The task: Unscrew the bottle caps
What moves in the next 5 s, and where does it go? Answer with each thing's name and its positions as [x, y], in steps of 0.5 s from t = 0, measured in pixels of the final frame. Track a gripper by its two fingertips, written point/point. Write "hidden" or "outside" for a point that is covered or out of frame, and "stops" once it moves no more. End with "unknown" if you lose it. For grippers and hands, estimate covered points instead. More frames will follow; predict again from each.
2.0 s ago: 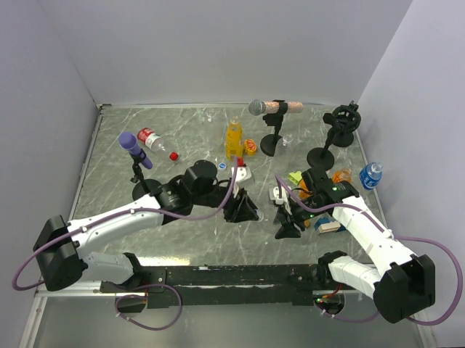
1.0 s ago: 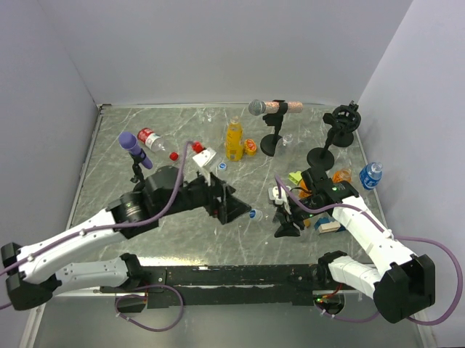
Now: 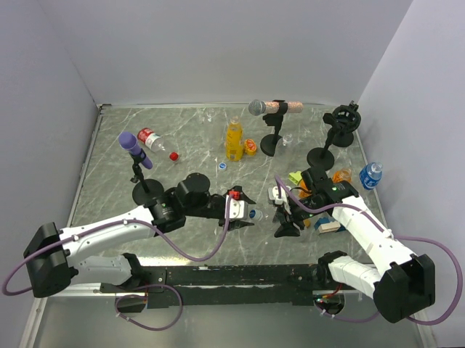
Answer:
blue and white bottle cap: [255, 214] [255, 215] [256, 215] hidden hidden [240, 203] hidden hidden [227, 180] stops
robot's left gripper: [255, 204]/[254, 224] [256, 212]/[255, 219] [255, 213]/[257, 218] [252, 212]/[256, 214] [251, 212]/[255, 213] [243, 204]/[247, 205] [230, 207]/[235, 208] [225, 195]/[230, 195] [221, 180]/[233, 179] [213, 163]/[232, 166] [242, 205]/[244, 233]

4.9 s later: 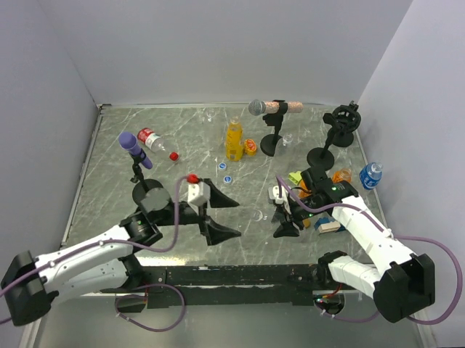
small clear plastic bottle: [278, 217] [278, 217] [278, 217] [279, 217] [277, 220] [232, 197] [211, 151] hidden hidden hidden hidden
robot's left gripper: [238, 204]/[241, 231] [255, 203]/[258, 225] [257, 205]/[259, 222] [259, 211]/[260, 221] [258, 212]/[259, 220] [227, 190]/[231, 198] [203, 153]/[210, 157] [207, 136]/[214, 140] [201, 137]/[208, 140] [202, 137]/[210, 141] [197, 135]/[216, 143]
robot's right gripper: [274, 236]/[272, 222] [274, 236]/[272, 223] [274, 236]/[272, 223] [274, 236]/[272, 223] [274, 239]/[271, 219] [275, 232]/[276, 207] [276, 229]/[278, 204] stops

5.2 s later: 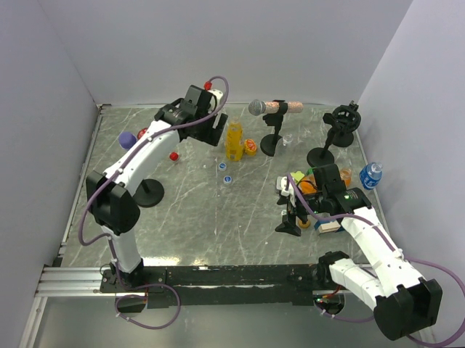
clear bottle with red label: [155, 142] [155, 142] [155, 142] [155, 142] [155, 142] [155, 142] [152, 142] [150, 133] [155, 113] [168, 100] [216, 153]
red bottle cap: [174, 156] [174, 156] [174, 156] [174, 156] [174, 156] [174, 156] [170, 157] [168, 150] [169, 140] [172, 141] [194, 189]
robot's left gripper: [195, 132]/[216, 141] [191, 119]/[215, 128] [171, 118]/[196, 117] [159, 120]/[178, 109] [162, 145]/[178, 135] [157, 160]/[173, 150] [154, 158]/[169, 148] [155, 153]/[163, 147] [157, 119]/[166, 112] [170, 116]/[180, 115] [212, 176]/[217, 183]
robot's right gripper: [275, 229]/[278, 204] [275, 229]/[278, 204] [275, 229]/[278, 204] [275, 229]/[278, 204] [275, 229]/[277, 204] [275, 229]/[277, 204] [275, 229]/[277, 204] [275, 229]/[278, 204] [275, 229]/[277, 204] [275, 229]/[277, 204] [283, 216]/[283, 183]

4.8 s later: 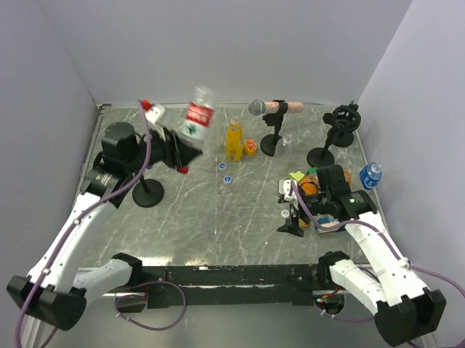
clear bottle with red label: [195, 126] [236, 180] [256, 196] [265, 204] [267, 208] [268, 211] [272, 214] [277, 219] stops
red bottle cap: [183, 169] [205, 209] [221, 219] [229, 224] [234, 230] [237, 234] [239, 227] [241, 217] stops
robot's left gripper: [193, 145]/[201, 151] [225, 196]/[230, 203] [245, 215]/[250, 220] [249, 218]/[255, 224] [255, 227]/[260, 232] [257, 232]/[262, 237] [252, 225]/[262, 232] [229, 191]/[240, 211] [237, 198]/[240, 227] [242, 200]/[243, 224] [243, 206]/[244, 223]
robot's right gripper: [277, 229]/[279, 202] [287, 225]/[285, 190] [290, 237]/[286, 203] [288, 242]/[280, 210] [279, 228]/[271, 198] [279, 231]/[271, 206] [275, 227]/[271, 211] [275, 228]/[275, 213] [275, 231]/[274, 216] stops

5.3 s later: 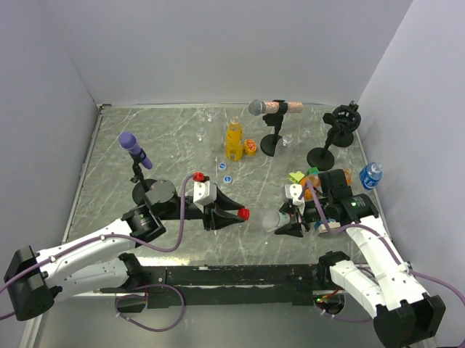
red bottle cap: [243, 214] [246, 208] stops
robot's left gripper: [244, 209]/[244, 219] [245, 205]/[248, 211] [243, 203]/[248, 202] [222, 198]/[237, 208] [234, 198]/[237, 228] [243, 201]/[244, 217] [246, 203]/[246, 212] [244, 201]/[248, 205] [241, 204]/[249, 204] [226, 196]/[238, 214] [235, 191]/[240, 221]

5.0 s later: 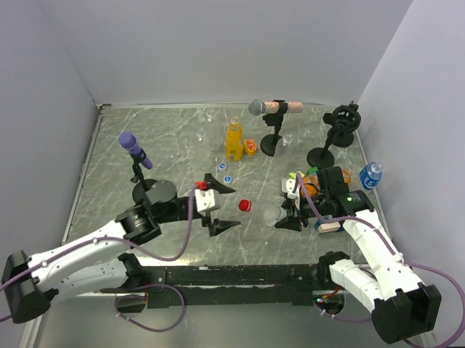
red bottle cap: [245, 205] [245, 206] [246, 206] [248, 204] [244, 203] [227, 203] hidden [213, 195] [213, 194] [213, 194] hidden
robot's left gripper: [235, 191]/[240, 221] [244, 199]/[245, 215] [245, 203]/[246, 211] [245, 203]/[250, 205] [242, 199]/[247, 200] [222, 205]/[229, 206] [206, 197]/[212, 198] [203, 190]/[220, 191] [211, 177]/[232, 184] [215, 199]/[220, 227] [236, 200]/[239, 229]

